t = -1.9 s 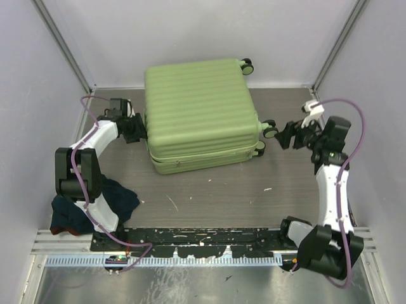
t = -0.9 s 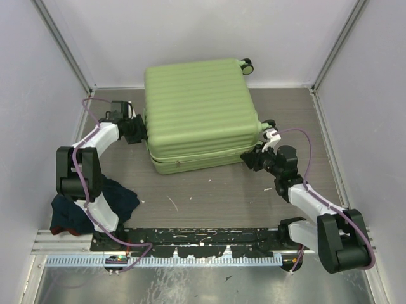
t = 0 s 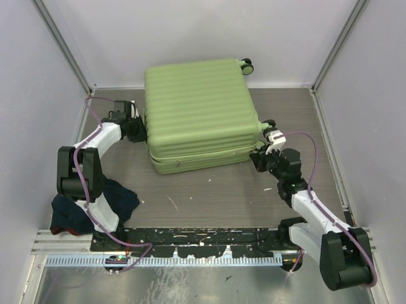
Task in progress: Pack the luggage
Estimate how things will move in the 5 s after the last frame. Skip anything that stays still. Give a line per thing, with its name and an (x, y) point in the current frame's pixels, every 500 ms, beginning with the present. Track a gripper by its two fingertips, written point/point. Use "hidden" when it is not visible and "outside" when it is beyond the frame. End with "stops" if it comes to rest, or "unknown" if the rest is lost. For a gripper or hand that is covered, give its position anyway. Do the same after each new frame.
green hard-shell suitcase: (200, 117) (200, 117) (200, 117) (200, 116) (200, 116) (200, 115) (200, 116) (192, 123) (192, 124) (207, 122) (204, 121)
robot's left gripper: (145, 139)/(147, 138) (145, 139)/(148, 138) (146, 139)/(149, 139) (147, 140)/(149, 139) (146, 139)/(149, 138) (136, 141)/(149, 136) (118, 141)/(129, 129) (121, 131)/(129, 119) (142, 114)/(149, 108) (160, 101)/(169, 98) (107, 111)/(123, 101)
robot's right gripper: (252, 154)/(253, 154) (260, 147)/(261, 147) (259, 136)/(259, 136) (252, 121)/(252, 121) (250, 118)/(253, 119) (258, 123)/(265, 129) (253, 139)/(257, 143) (238, 162)/(243, 164) (249, 158)/(255, 158) (251, 159)/(257, 157) (239, 161)/(244, 158)

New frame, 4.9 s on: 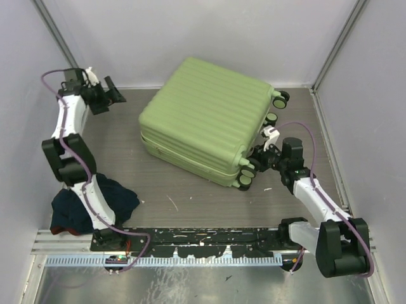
green hard-shell suitcase: (206, 122) (191, 118) (191, 118) (191, 118) (191, 118) (191, 118) (191, 118) (191, 118) (195, 116) stops
robot's left gripper: (111, 109)/(127, 99) (97, 125)/(114, 113) (95, 123)/(112, 110) (97, 120)/(113, 108) (119, 111)/(136, 109) (191, 136)/(189, 159) (215, 165)/(203, 186) (208, 172)/(195, 188) (200, 175)/(187, 188) stops
robot's right gripper: (242, 161)/(248, 158) (211, 162)/(217, 157) (228, 153)/(236, 147) (222, 157)/(229, 150) (223, 152)/(223, 152) (226, 152)/(226, 152) (229, 150)/(229, 150) (243, 140)/(243, 139) (260, 135)/(260, 135) (265, 131)/(265, 131) (265, 124)/(266, 124)

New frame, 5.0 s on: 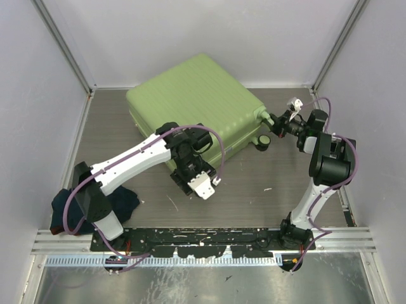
green hard-shell suitcase: (197, 116) (193, 111) (189, 107) (177, 111) (166, 116) stops
robot's left gripper: (199, 176)/(185, 187) (199, 170)/(185, 182) (189, 160)/(175, 181) (189, 130)/(184, 157) (213, 132)/(201, 155) (226, 142)/(208, 157) (228, 146)/(214, 154) (228, 149)/(213, 156) (228, 150)/(214, 160) (212, 139)/(203, 166) (121, 84)/(141, 84)
robot's right gripper: (265, 123)/(265, 123) (262, 115)/(263, 115) (254, 116)/(254, 116) (245, 123)/(245, 122) (225, 143)/(225, 143) (223, 144)/(224, 144) (225, 143)/(226, 143) (226, 128)/(227, 128) (222, 115)/(222, 115) stops

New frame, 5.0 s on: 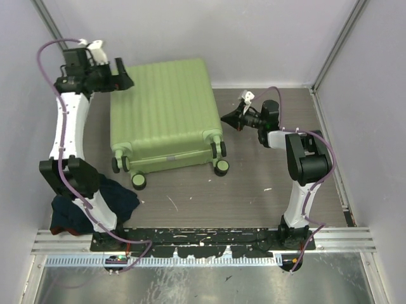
green hard-shell suitcase: (164, 117) (168, 118) (178, 118) (189, 119) (186, 119) (187, 119) (195, 118) (196, 116) stops
robot's left gripper: (115, 84)/(135, 82) (112, 99)/(124, 90) (143, 88)/(155, 86) (157, 69)/(173, 74) (114, 97)/(132, 94) (140, 95)/(147, 92) (161, 81)/(175, 84) (138, 123)/(155, 131) (145, 154)/(159, 169) (154, 160)/(160, 168) (154, 160)/(159, 168)
robot's right gripper: (221, 118)/(221, 118) (219, 119)/(220, 118) (231, 132)/(231, 132) (236, 142)/(237, 142) (226, 147)/(226, 147) (228, 150)/(228, 150) (230, 156)/(230, 156) (211, 155)/(211, 155) (208, 155)/(208, 155) (212, 156)/(212, 156) (232, 149)/(232, 149)

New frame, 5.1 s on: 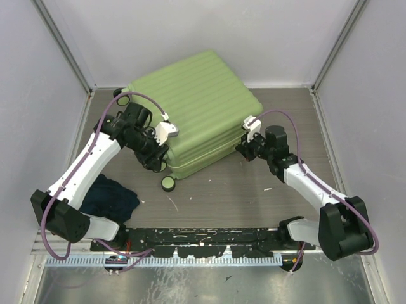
green hard-shell suitcase: (194, 114) (194, 114) (199, 115) (206, 122) (206, 122) (206, 122) (206, 122) (205, 122) (203, 124) (204, 126) (200, 126)
robot's left gripper: (154, 160)/(159, 168) (154, 160)/(159, 169) (153, 159)/(155, 170) (146, 157)/(146, 168) (147, 158)/(146, 169) (147, 159)/(146, 169) (147, 159)/(146, 169) (136, 150)/(140, 167) (142, 121)/(157, 121) (163, 102)/(166, 102) (167, 85)/(179, 94)
robot's right gripper: (238, 147)/(238, 147) (253, 139)/(253, 139) (263, 141)/(264, 141) (270, 153)/(270, 153) (273, 143)/(273, 142) (266, 127)/(266, 127) (257, 116)/(257, 116) (256, 117)/(256, 117) (254, 123)/(254, 123) (260, 137)/(260, 137) (245, 151)/(245, 151)

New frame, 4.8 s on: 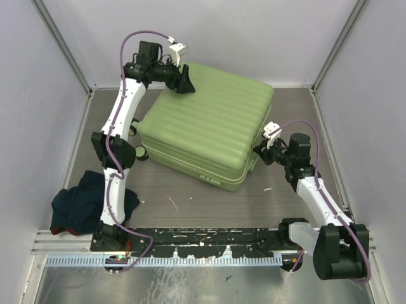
green hard-shell suitcase: (205, 126) (188, 127) (182, 125) (179, 124) (179, 124) (179, 124) (179, 124) (179, 124) (176, 123) stops
robot's left gripper: (185, 83)/(193, 89) (162, 110)/(175, 126) (185, 133)/(193, 157) (185, 138)/(192, 159) (187, 140)/(192, 159) (221, 143)/(224, 164) (227, 158)/(233, 177) (220, 159)/(227, 174) (213, 167)/(214, 168) (195, 180)/(195, 182) (190, 178)/(190, 181)
robot's right gripper: (253, 148)/(253, 148) (223, 160)/(223, 160) (212, 161)/(212, 161) (225, 153)/(225, 153) (242, 139)/(242, 139) (240, 139)/(240, 138) (240, 138)/(240, 138) (240, 138)/(240, 138) (249, 136)/(249, 136) (246, 143)/(246, 143) (236, 132)/(236, 132)

